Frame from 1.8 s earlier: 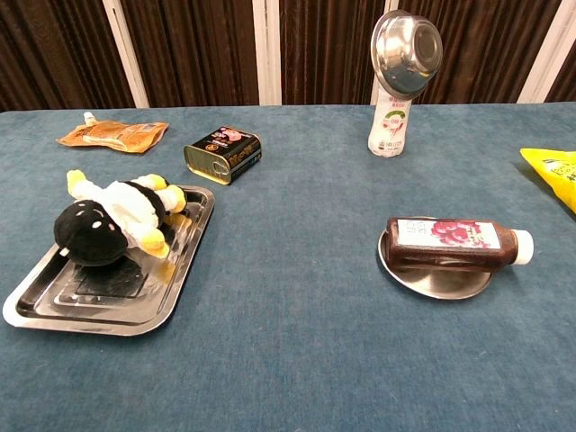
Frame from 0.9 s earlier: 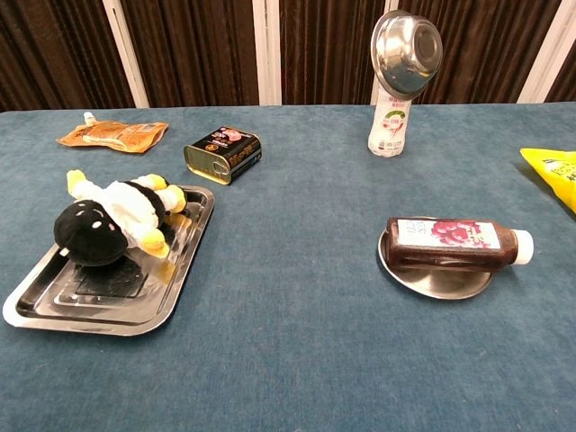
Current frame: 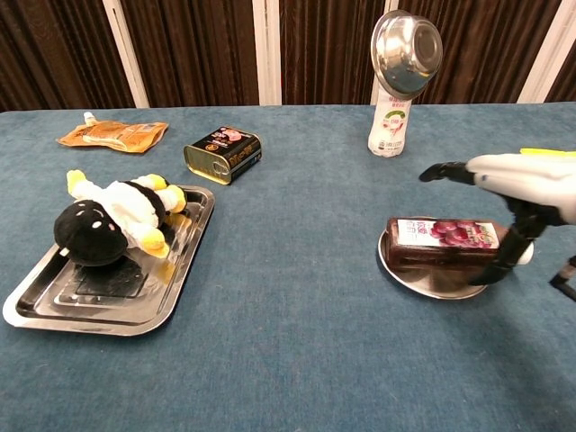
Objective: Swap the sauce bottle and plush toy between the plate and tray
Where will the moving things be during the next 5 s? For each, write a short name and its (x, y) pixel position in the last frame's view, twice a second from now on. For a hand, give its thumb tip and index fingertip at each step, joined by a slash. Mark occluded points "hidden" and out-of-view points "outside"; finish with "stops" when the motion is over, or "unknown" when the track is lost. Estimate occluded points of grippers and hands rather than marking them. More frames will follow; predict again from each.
dark sauce bottle with white cap: (455, 245) (455, 245) (455, 245) (448, 247) (396, 195) (312, 192) (298, 207) stops
black and white plush toy: (118, 217) (118, 217) (118, 217) (118, 217) (118, 217) (118, 217) (118, 217) (118, 217) (118, 217) (125, 216) (133, 203)
left robot hand: outside outside outside outside outside outside outside outside (25, 127)/(27, 36) (90, 222)/(125, 158) (124, 247)/(171, 198)
right robot hand: (472, 282)/(422, 178) (444, 276)/(402, 188) (453, 281)/(418, 215) (432, 273)/(417, 213) (377, 224)/(367, 163) (300, 219)/(291, 165) (306, 227)/(281, 153) (497, 205)/(448, 106) outside outside outside

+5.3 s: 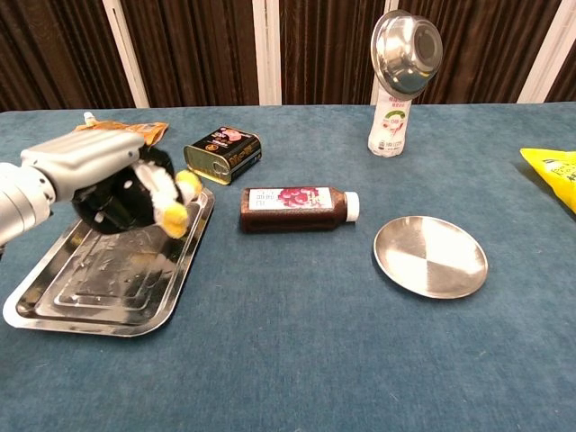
dark sauce bottle with white cap: (296, 209) (296, 209) (296, 209) (296, 209) (296, 209) (296, 209) (299, 195) (271, 152) (149, 178) (131, 225) (125, 229)
black and white plush toy: (137, 192) (243, 229) (289, 273) (293, 283) stops
left robot hand: (128, 227)/(172, 180) (229, 270)/(283, 216) (285, 312)/(330, 228) (268, 267)/(310, 160) (250, 202)/(274, 114) (279, 232)/(306, 172) (300, 220)/(316, 168) (276, 173)/(292, 119) (159, 197)/(181, 150) (135, 236)/(164, 190) (90, 194)/(138, 118)

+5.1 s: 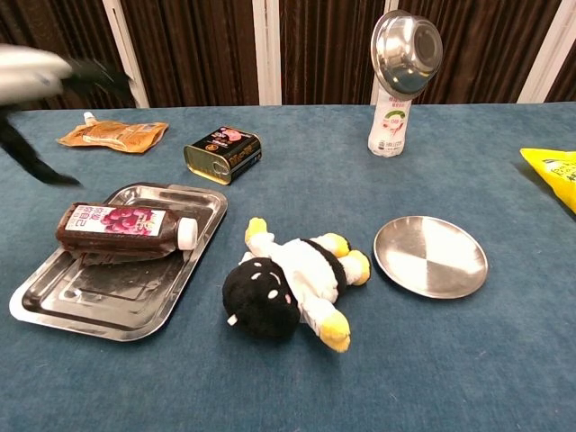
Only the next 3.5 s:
black and white plush toy: (293, 283) (293, 283) (293, 283) (299, 290) (307, 291) (345, 255) (410, 218) (431, 239)
right robot hand: outside (496, 279)/(428, 156) (351, 360)/(254, 226) (325, 350)/(247, 248) (320, 320)/(267, 251) (352, 277)/(313, 215) (420, 236)/(375, 172) (461, 253)/(392, 170)

